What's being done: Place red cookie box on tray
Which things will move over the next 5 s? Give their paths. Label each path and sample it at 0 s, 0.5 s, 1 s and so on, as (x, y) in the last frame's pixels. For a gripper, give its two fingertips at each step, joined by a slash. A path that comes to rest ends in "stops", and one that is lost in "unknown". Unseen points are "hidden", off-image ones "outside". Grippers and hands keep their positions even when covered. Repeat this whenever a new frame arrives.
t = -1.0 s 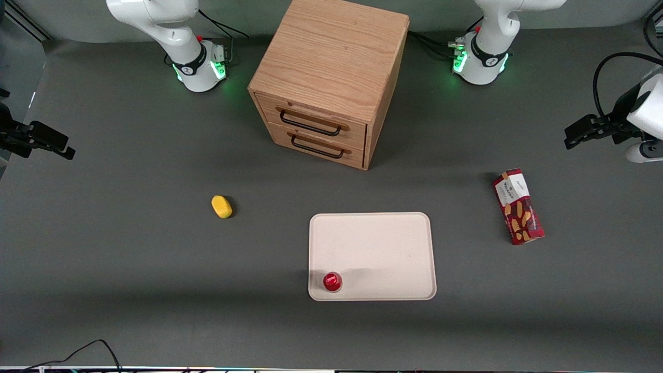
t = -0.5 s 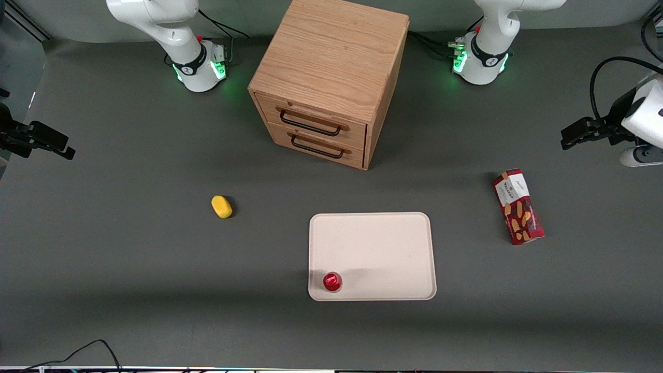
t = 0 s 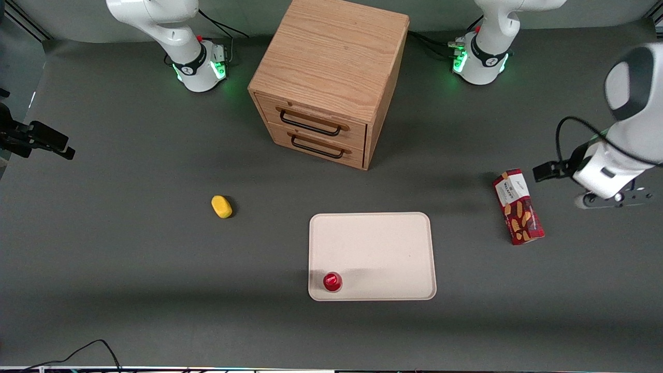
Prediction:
red cookie box: (519, 207) (519, 207) (519, 207) (518, 207) (518, 197) (553, 150) (478, 183) (447, 212) (416, 242) (409, 248) (407, 250)
gripper: (538, 178)/(576, 174) (518, 208)/(550, 204) (511, 218)/(537, 214) (516, 218)/(523, 217) (514, 209)/(518, 208) (548, 167)/(554, 166) (478, 197)/(484, 195) (428, 244)/(433, 241) (417, 258)/(422, 256) (408, 261)/(413, 259) (408, 262)/(426, 255)

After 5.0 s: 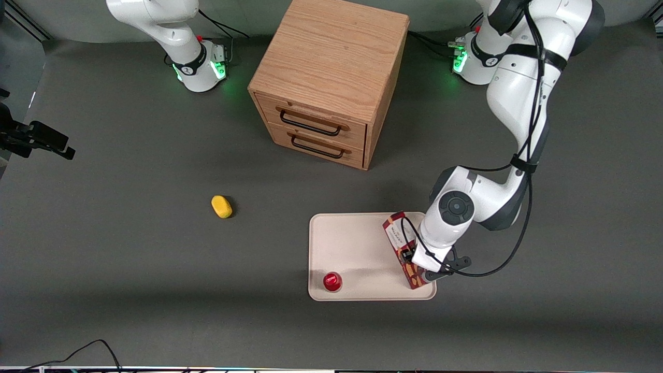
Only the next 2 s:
gripper: (409, 261)/(428, 254) (412, 250)/(440, 238) (453, 211)/(488, 202) (528, 166)/(567, 164) (572, 143)/(615, 141)

